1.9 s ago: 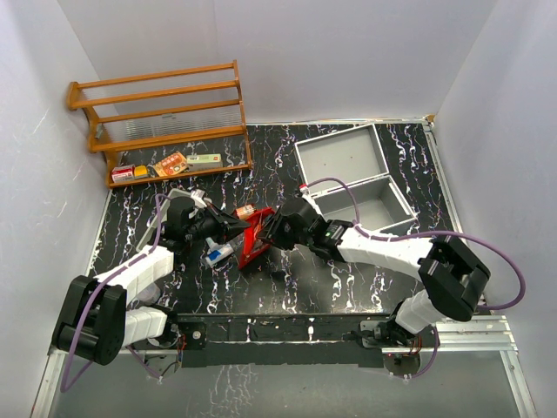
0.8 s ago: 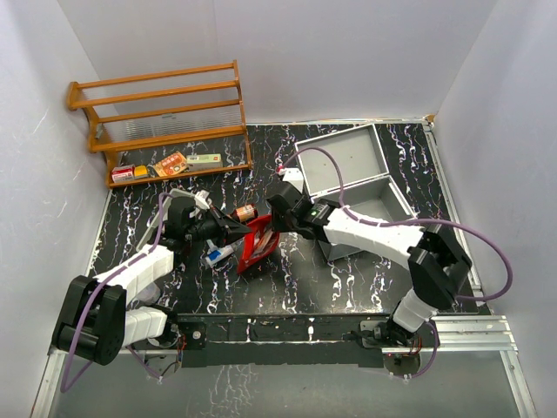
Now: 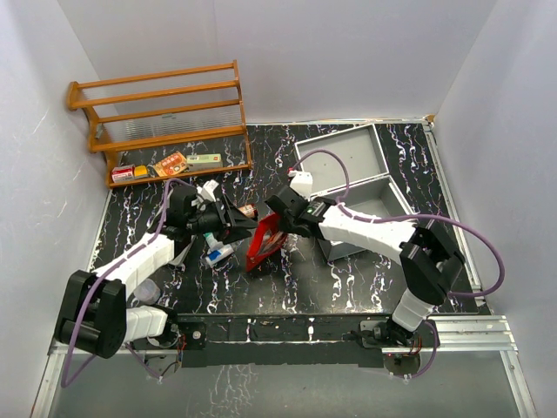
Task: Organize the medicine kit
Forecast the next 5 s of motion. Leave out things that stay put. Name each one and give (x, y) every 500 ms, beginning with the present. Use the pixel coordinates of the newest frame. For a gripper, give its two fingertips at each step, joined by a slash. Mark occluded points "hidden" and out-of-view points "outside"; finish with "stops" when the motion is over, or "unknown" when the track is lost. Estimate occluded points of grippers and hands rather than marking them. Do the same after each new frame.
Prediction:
red first aid pouch: (265, 241) (273, 239) (276, 238) (276, 236) (275, 234) (274, 234) stops
robot's left gripper: (251, 233)/(258, 225) (232, 229)/(242, 232) (238, 242)/(246, 251) (246, 249)/(254, 256) (252, 258)/(258, 264) (255, 252)/(260, 257) (258, 252)/(258, 253) (257, 252)/(258, 253) (261, 247)/(262, 247) (263, 248)/(264, 248) (265, 249)/(266, 249)
robot's right gripper: (288, 223)/(291, 223) (300, 223)/(302, 223) (300, 222)/(302, 223) (297, 221)/(300, 222) (295, 221)/(297, 222) (295, 221)/(297, 221) (294, 221)/(297, 222) (288, 212)/(304, 214) (278, 228)/(286, 224) (261, 242)/(268, 237) (260, 240)/(267, 236)

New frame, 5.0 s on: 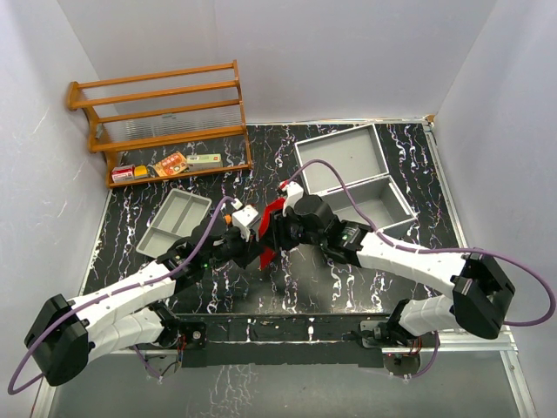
robot's left gripper: (265, 249)/(266, 249) (265, 249)/(265, 249) (263, 245)/(264, 246) (262, 246)/(263, 247) (263, 247)/(263, 248) (263, 247)/(264, 248) (264, 246)/(264, 247) (266, 243)/(267, 243) (263, 241)/(269, 247) (261, 231)/(268, 237) (268, 229)/(269, 230)
robot's right gripper: (260, 240)/(267, 236) (262, 238)/(264, 237) (267, 236)/(270, 235) (275, 234)/(278, 233) (265, 244)/(271, 240) (262, 241)/(269, 237) (266, 236)/(268, 235) (273, 233)/(274, 232) (269, 239)/(270, 238) stops

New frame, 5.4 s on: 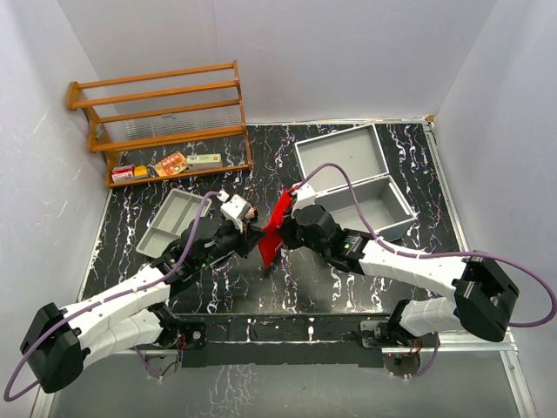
red first aid pouch: (275, 228) (275, 232) (270, 238) (265, 242) (265, 243) (268, 242) (268, 238) (267, 231) (269, 228) (275, 219) (306, 199)
robot's left gripper: (265, 231)/(266, 232) (258, 234)/(267, 241) (260, 233)/(270, 240) (256, 229)/(273, 236) (262, 238)/(263, 238) (259, 243)/(260, 243) (253, 241)/(254, 242) (245, 228)/(246, 229) (243, 228)/(243, 229) (246, 223)/(246, 225) (223, 199)/(243, 215)
robot's right gripper: (278, 230)/(280, 229) (283, 227)/(285, 226) (274, 235)/(275, 234) (274, 236)/(275, 235) (274, 235)/(276, 234) (290, 223)/(292, 223) (286, 213)/(290, 211) (287, 216)/(307, 195) (289, 234)/(295, 206) (291, 231)/(291, 227) (315, 208)/(317, 206)

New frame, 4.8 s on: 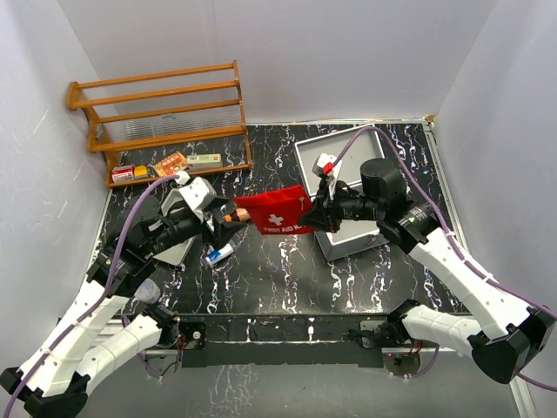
red first aid pouch: (278, 212) (333, 192) (345, 205) (324, 213) (313, 208) (322, 212) (324, 219) (327, 221) stops
grey metal case with lid: (352, 191) (352, 191) (352, 191) (346, 193) (333, 195) stops
robot's left gripper: (230, 200)/(245, 221) (232, 207)/(251, 217) (239, 216)/(258, 225) (241, 219)/(260, 227) (241, 219)/(260, 227) (242, 220)/(260, 227) (239, 220)/(259, 228) (220, 217)/(249, 221) (199, 234)/(218, 226) (202, 244)/(215, 239) (205, 235)/(217, 232)
robot's right gripper: (297, 219)/(298, 217) (350, 200)/(353, 199) (347, 215)/(350, 214) (320, 219)/(323, 219) (322, 215)/(324, 215) (322, 219)/(324, 219) (328, 216)/(344, 217) (335, 198)/(354, 199) (291, 200)/(304, 199) (269, 223)/(279, 221) (267, 223)/(276, 221)

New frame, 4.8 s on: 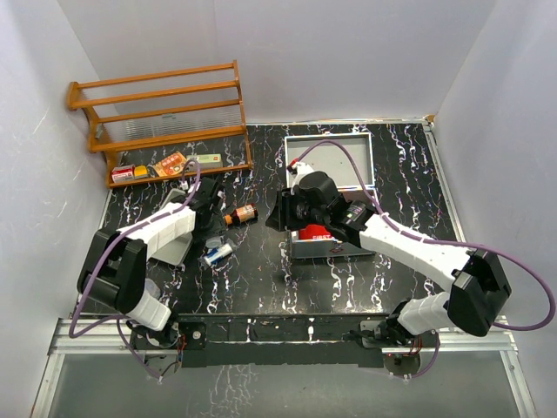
white bottle with green label: (212, 237) (206, 221) hidden hidden (167, 219) (171, 219) stops
robot's left gripper: (205, 238)/(217, 234) (201, 218)/(213, 218) (174, 199)/(187, 200) (167, 210)/(179, 212) (163, 215)/(175, 218) (161, 213)/(178, 215) (168, 214)/(184, 212) (166, 200)/(184, 194) (183, 208)/(197, 199) stops
robot's right gripper: (267, 222)/(276, 220) (268, 225)/(277, 223) (269, 226)/(277, 224) (267, 228)/(275, 226) (265, 231)/(273, 228) (264, 232)/(273, 229) (265, 234)/(274, 231) (248, 216)/(267, 207) (240, 221)/(251, 204) (244, 229)/(249, 213) (241, 228)/(251, 212)

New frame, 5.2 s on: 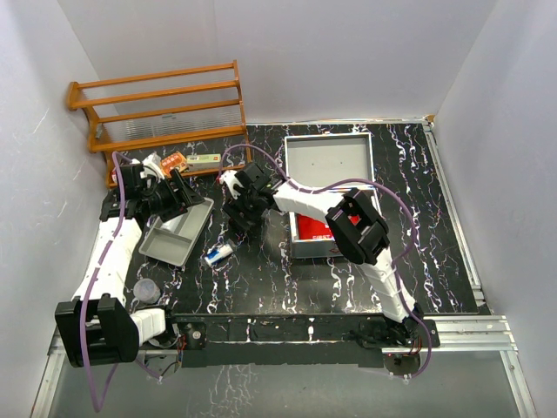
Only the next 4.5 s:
brown bottle with orange cap: hidden (238, 211) (239, 211) (234, 213) (217, 212) (197, 214) (190, 222) (191, 225) stops
robot's left gripper: (187, 208)/(202, 198) (209, 215)/(225, 205) (230, 214)/(247, 208) (234, 215)/(245, 212) (215, 203)/(226, 204) (195, 218)/(206, 221) (185, 219)/(197, 221) (186, 221)/(204, 224) (201, 222)/(210, 222) (205, 226)/(213, 226)
robot's right gripper: (239, 227)/(251, 212) (244, 220)/(259, 211) (251, 214)/(267, 207) (252, 213)/(268, 206) (254, 214)/(269, 207) (253, 214)/(268, 208) (253, 214)/(268, 208) (254, 216)/(269, 211) stops

